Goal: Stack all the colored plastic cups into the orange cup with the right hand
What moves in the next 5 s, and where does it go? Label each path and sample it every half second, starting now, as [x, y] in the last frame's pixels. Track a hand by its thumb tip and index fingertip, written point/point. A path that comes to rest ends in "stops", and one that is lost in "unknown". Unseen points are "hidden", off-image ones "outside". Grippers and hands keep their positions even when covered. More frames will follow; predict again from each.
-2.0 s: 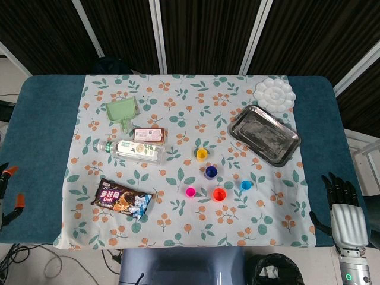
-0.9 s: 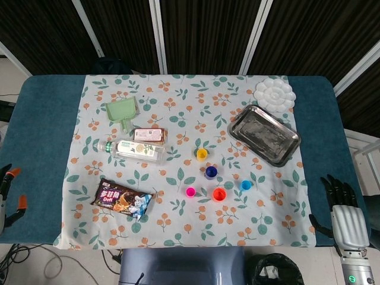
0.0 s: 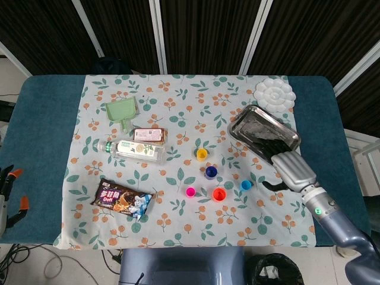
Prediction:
right robot hand: [263, 182]/[254, 144] [226, 172]/[216, 148] [220, 176]/[212, 156] [218, 179]/[211, 159] [217, 182]/[210, 163] [214, 181]/[208, 163] [211, 180]/[206, 164] [210, 179]/[206, 164] [210, 178]/[207, 166] stops

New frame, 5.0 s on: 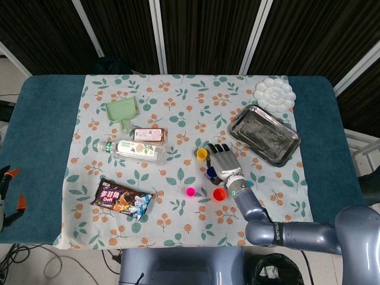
dark blue plastic cup: [212, 173] [216, 173] [226, 194] [226, 194] [221, 193] stops
right robot hand: [211, 179]/[208, 167] [216, 180]/[213, 167] [226, 201]/[221, 187] [226, 202]/[221, 188] [221, 200]/[216, 186] [220, 201]/[216, 188] [222, 200]/[213, 179] [224, 185]/[212, 154] [219, 164]/[212, 136] [210, 162]/[205, 139] [206, 162]/[202, 144]

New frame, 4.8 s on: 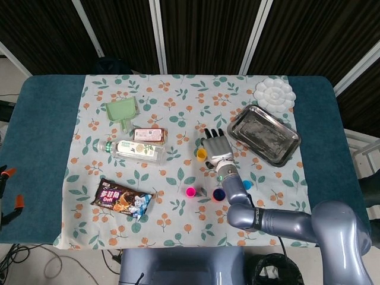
yellow plastic cup: [202, 154] [202, 154] [202, 154] [202, 154] [206, 159] [214, 173] [222, 187] [223, 191] [221, 192] stops
right robot hand: [207, 163]/[202, 142] [204, 162]/[201, 145] [202, 161]/[199, 148] [201, 160]/[200, 147] [206, 165]/[203, 152] [216, 180]/[212, 166] [225, 194]/[219, 180] [225, 198]/[220, 185] [222, 199]/[218, 185] [223, 199]/[219, 185] [225, 199]/[218, 178]

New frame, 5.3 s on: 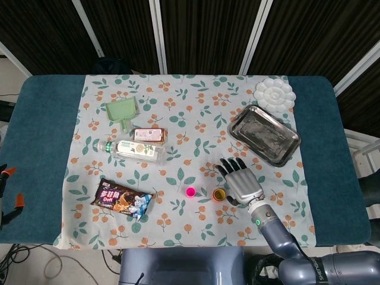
light blue plastic cup: hidden [245, 185] [245, 185] [245, 185] [245, 186] [244, 185] [235, 186] [223, 190] stops
right robot hand: [227, 197]/[216, 167] [243, 189]/[236, 164] [249, 194]/[245, 176] [248, 193]/[246, 179] [247, 192]/[245, 180] [246, 191]/[244, 179] [238, 193]/[236, 180] [227, 197]/[223, 183] [227, 198]/[224, 184] [227, 199]/[225, 186] [227, 198]/[223, 183]

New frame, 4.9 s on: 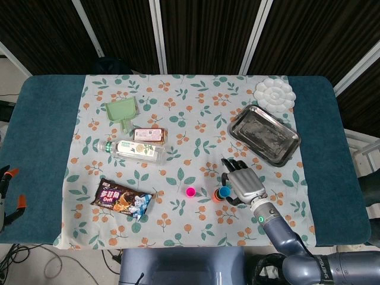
pink plastic cup: [191, 192] [191, 192] [191, 192] [191, 192] [191, 192] [191, 192] [191, 192] [191, 193] [191, 193] [201, 189] [214, 187]
right robot hand: [227, 198]/[224, 185] [227, 199]/[217, 172] [210, 200]/[201, 177] [202, 198]/[195, 180] [198, 198]/[193, 183] [196, 198]/[192, 184] [194, 198]/[190, 186] [193, 199]/[190, 187] [193, 199]/[190, 188] [202, 195]/[199, 183] [215, 194]/[213, 181]

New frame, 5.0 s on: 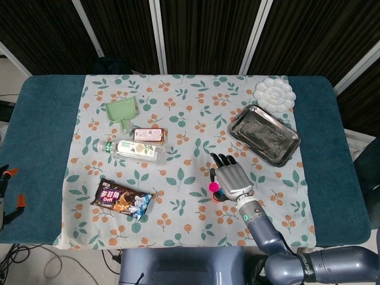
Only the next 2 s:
pink plastic cup: [214, 187] [221, 192] stops
right robot hand: [215, 194]/[213, 181] [223, 198]/[220, 186] [223, 201]/[220, 188] [226, 200]/[219, 172] [261, 198]/[260, 162]

